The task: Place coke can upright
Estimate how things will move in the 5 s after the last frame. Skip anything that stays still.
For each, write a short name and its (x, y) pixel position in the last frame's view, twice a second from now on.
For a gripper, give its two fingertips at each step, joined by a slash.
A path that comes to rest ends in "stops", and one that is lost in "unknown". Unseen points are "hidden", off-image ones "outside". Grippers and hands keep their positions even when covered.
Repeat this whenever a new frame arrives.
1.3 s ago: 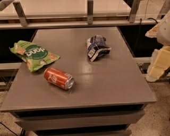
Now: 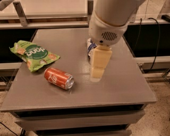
red coke can: (59, 78) (59, 78) (59, 78) (59, 78) (59, 78) (59, 78) (59, 77) (59, 76) (59, 72) (66, 63) (70, 59)
robot gripper: (95, 80)/(96, 36) (70, 86)/(73, 40) (52, 89)/(58, 44) (43, 90)/(51, 47) (44, 91)/(56, 51) (46, 91)/(61, 55) (49, 89)/(61, 61) (52, 86)/(58, 67) (53, 81)/(57, 66) (59, 72)/(63, 58) (64, 69)/(67, 55)

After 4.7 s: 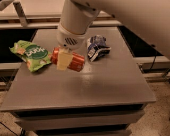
red coke can: (68, 59) (69, 62) (66, 71) (64, 69) (64, 70) (64, 72) (64, 72) (62, 70) (61, 70) (62, 72) (63, 73)
robot gripper: (61, 69)/(65, 55) (63, 72)/(66, 58) (59, 80)/(62, 65) (55, 77)/(58, 62) (55, 77)/(58, 62) (55, 77)/(57, 63) (54, 76)/(58, 62) (54, 75)/(57, 61) (52, 75)/(55, 61) (53, 78)/(56, 63) (54, 79)/(56, 64)

